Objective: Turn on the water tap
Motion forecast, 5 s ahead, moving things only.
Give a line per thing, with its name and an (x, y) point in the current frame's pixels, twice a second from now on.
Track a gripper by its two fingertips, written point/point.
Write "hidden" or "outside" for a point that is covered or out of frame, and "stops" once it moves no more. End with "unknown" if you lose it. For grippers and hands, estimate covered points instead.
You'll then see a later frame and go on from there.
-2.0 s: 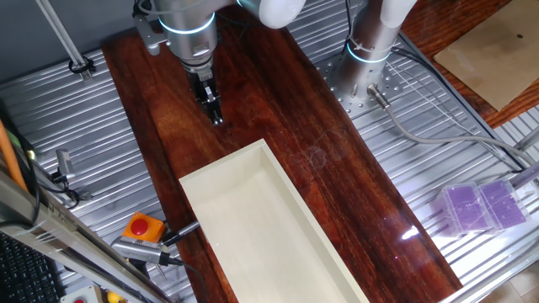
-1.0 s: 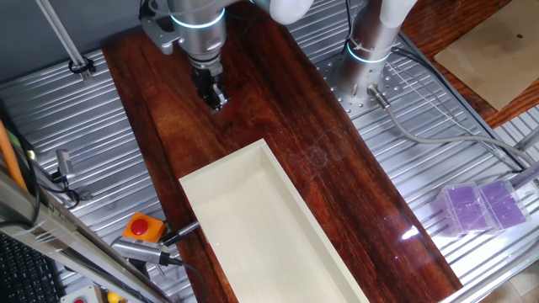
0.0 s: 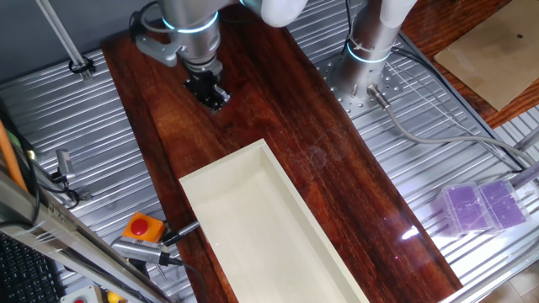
gripper: (210, 111)/(210, 111) (221, 116)/(221, 116) (236, 119)/(236, 119) (236, 120)/(236, 120) (241, 133)/(241, 133) (244, 144)/(244, 144) (244, 144)/(244, 144) (245, 147)/(245, 147) (241, 152)/(241, 152) (237, 156)/(237, 156) (234, 159)/(234, 159)

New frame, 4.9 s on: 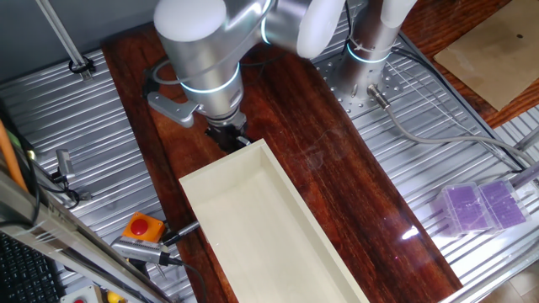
gripper: (235, 159)/(235, 159) (231, 162)/(231, 162) (227, 167)/(227, 167) (225, 169)/(225, 169) (226, 169)/(226, 169) (225, 169)/(225, 169) (225, 170)/(225, 170) (224, 172)/(224, 172) (224, 176)/(224, 176) (224, 177)/(224, 177) (222, 166)/(222, 166)

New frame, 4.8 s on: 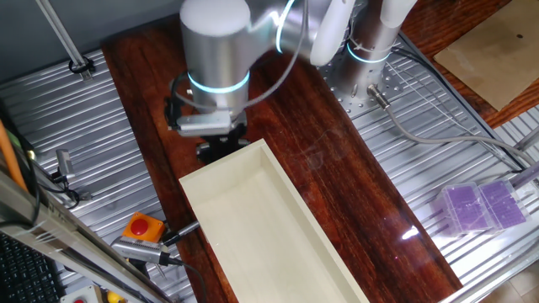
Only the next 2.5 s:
gripper: (223, 173)/(223, 173) (220, 154)/(220, 154) (220, 149)/(220, 149) (224, 142)/(224, 142) (217, 126)/(217, 126) (218, 126)/(218, 126)

